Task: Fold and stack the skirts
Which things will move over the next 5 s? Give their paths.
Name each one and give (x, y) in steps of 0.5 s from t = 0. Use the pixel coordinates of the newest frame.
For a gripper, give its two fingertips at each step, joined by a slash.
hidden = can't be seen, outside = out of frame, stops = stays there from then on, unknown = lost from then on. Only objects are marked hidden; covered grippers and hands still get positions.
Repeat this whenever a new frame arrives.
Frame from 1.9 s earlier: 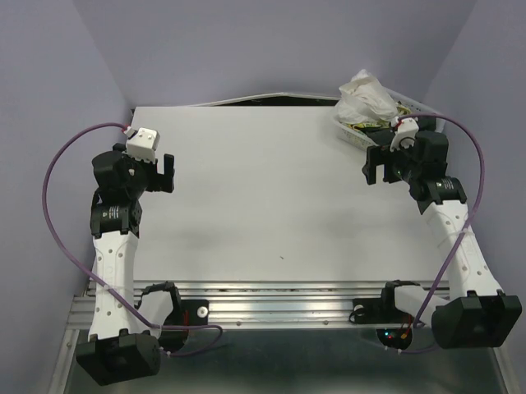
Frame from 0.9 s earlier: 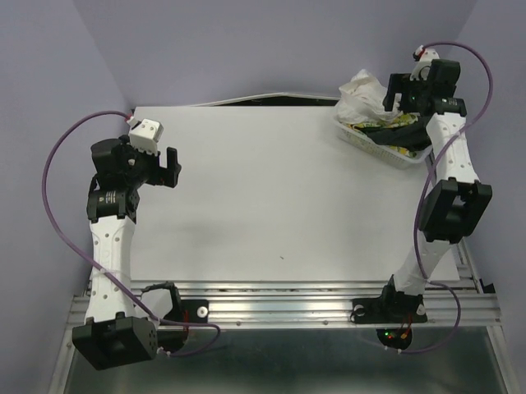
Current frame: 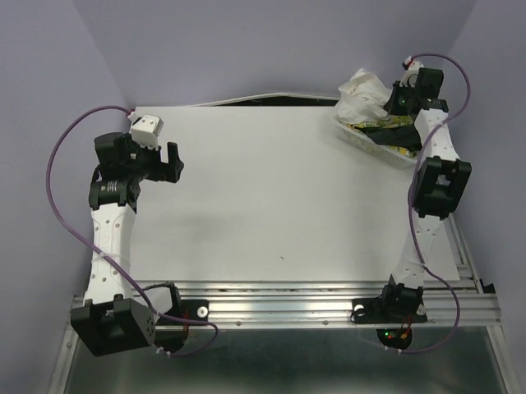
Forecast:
white skirt: (365, 101) (366, 88) (290, 101) (271, 164) (259, 199) (259, 192) (258, 185) (259, 181) stops
robot's left gripper: (156, 157)/(183, 164) (148, 139)/(176, 142) (142, 135)/(170, 136) (155, 143)/(180, 151) (227, 171)/(242, 186) (245, 207)/(249, 211) (210, 149)/(223, 156) (239, 170)/(253, 183) (251, 185)/(261, 193) stops
robot's right gripper: (386, 106)/(386, 106) (383, 56)/(383, 56) (303, 46)/(303, 46) (287, 117)/(287, 117) (307, 167)/(307, 167) (320, 177)/(320, 177) (297, 190)/(311, 187) (299, 183)/(315, 178) (313, 182)/(322, 179) (317, 181)/(324, 179) (312, 183)/(318, 182)

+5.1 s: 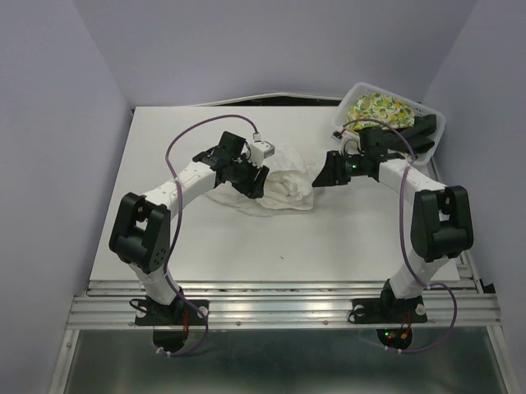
white skirt: (262, 181) (262, 181) (262, 181) (262, 180) (262, 173) (270, 145) (272, 151) (268, 144) (263, 136) (260, 130) (256, 121)
robot's left gripper: (254, 188)/(264, 196) (254, 190)/(264, 198) (255, 193)/(263, 199) (251, 188)/(259, 193) (253, 188)/(253, 188) (224, 121)/(224, 121) (218, 119)/(218, 119) (211, 78)/(211, 78) (210, 67)/(210, 67) (217, 124)/(217, 124) (211, 102)/(211, 102)
robot's right gripper: (312, 184)/(317, 183) (306, 191)/(311, 191) (303, 192)/(305, 191) (301, 193)/(306, 191) (301, 185)/(301, 185) (328, 110)/(328, 110) (322, 95)/(322, 95) (308, 64)/(308, 64) (303, 59)/(303, 59) (298, 117)/(298, 117) (298, 89)/(298, 89)

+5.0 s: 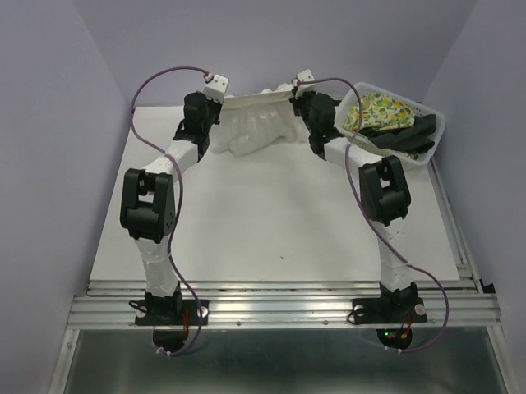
white skirt: (256, 121) (255, 113) (255, 124) (254, 155) (254, 163) (255, 167) (257, 177) (258, 184) (257, 187) (261, 186) (267, 182)
robot's left gripper: (211, 102)/(211, 102) (210, 87)/(210, 87) (212, 118)/(212, 118) (217, 178)/(217, 178) (223, 195)/(228, 211) (229, 150)/(231, 153) (222, 184)/(223, 185) (260, 228)/(261, 233) (221, 174)/(231, 190) (198, 196)/(206, 209) (198, 194)/(206, 206)
robot's right gripper: (298, 88)/(298, 88) (296, 77)/(296, 77) (297, 110)/(297, 110) (295, 184)/(296, 183) (297, 209)/(301, 186) (274, 162)/(283, 151) (279, 178)/(290, 171) (280, 179)/(292, 167) (282, 171)/(296, 153) (270, 244)/(276, 225) (268, 235)/(273, 222)

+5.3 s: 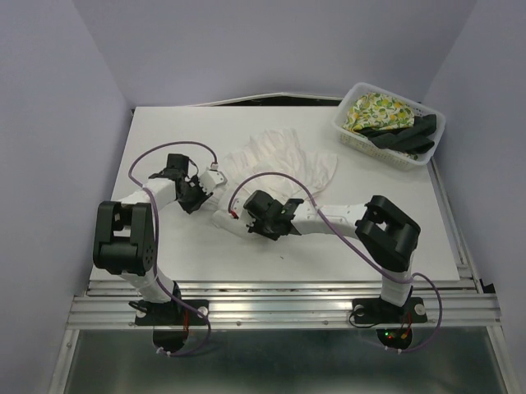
white skirt: (272, 179) (262, 188) (253, 190) (259, 181) (266, 185) (266, 184) (267, 184) (269, 185) (269, 186) (268, 189) (268, 193)
robot's left gripper: (197, 205)/(199, 208) (184, 195)/(184, 195) (185, 163)/(185, 163) (230, 127)/(230, 127) (256, 147)/(256, 147) (244, 127)/(256, 140) (235, 173)/(247, 184) (248, 189)/(253, 194) (258, 168)/(258, 168) (261, 166)/(265, 169) (241, 142)/(255, 159)
robot's right gripper: (269, 229)/(269, 229) (261, 233)/(261, 233) (261, 226)/(261, 226) (288, 205)/(288, 205) (302, 213)/(302, 213) (299, 206)/(306, 207) (305, 189)/(318, 188) (305, 200)/(315, 200) (306, 202)/(309, 202) (306, 211)/(307, 211) (297, 218)/(306, 218)

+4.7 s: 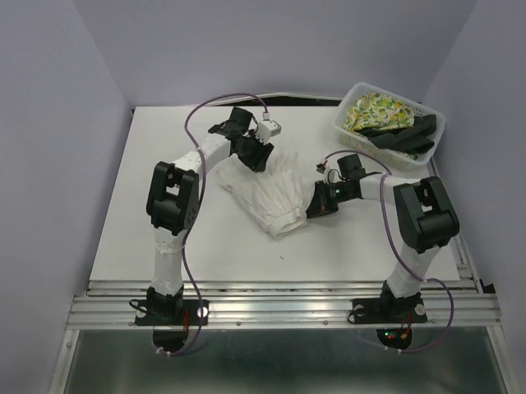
white skirt: (267, 190) (268, 195) (274, 190) (272, 190) (271, 190) (274, 198) (278, 207) (281, 216) (279, 215) stops
robot's left gripper: (257, 162)/(265, 170) (241, 166)/(254, 186) (266, 218)/(274, 244) (274, 222)/(281, 246) (274, 227)/(277, 235) (278, 236)/(278, 236) (285, 239)/(285, 239) (281, 205)/(281, 205) (274, 214)/(274, 214) (273, 210)/(273, 210) (265, 194)/(265, 194)
robot's right gripper: (304, 216)/(304, 216) (306, 211)/(315, 211) (285, 186)/(289, 185) (285, 219)/(287, 219) (285, 220)/(287, 220) (278, 192)/(285, 192) (269, 173)/(274, 172) (271, 213)/(273, 213) (268, 200)/(273, 198) (266, 185)/(268, 184) (268, 201)/(268, 201)

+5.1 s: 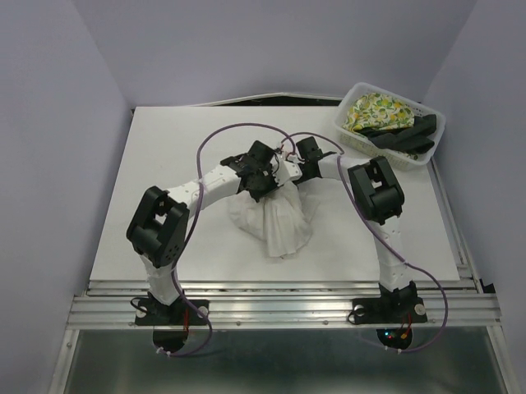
white skirt: (275, 214) (275, 215) (275, 212) (276, 208) (276, 206) (274, 205) (275, 199) (269, 196) (248, 181) (219, 164) (184, 150)
robot's left gripper: (265, 194)/(265, 194) (266, 197)/(266, 197) (273, 191)/(273, 191) (268, 159)/(275, 180) (257, 162)/(264, 169) (264, 185)/(270, 186) (250, 169)/(264, 172) (260, 168)/(282, 175) (264, 189)/(284, 193) (195, 164)/(214, 166) (161, 146)/(179, 148)
robot's right gripper: (268, 201)/(268, 201) (278, 170)/(280, 170) (281, 173)/(282, 173) (307, 156)/(309, 156) (293, 165)/(295, 165) (282, 196)/(283, 196) (282, 190)/(287, 192) (293, 149)/(304, 151) (316, 152)/(331, 158) (317, 155)/(333, 160) (318, 158)/(333, 162)

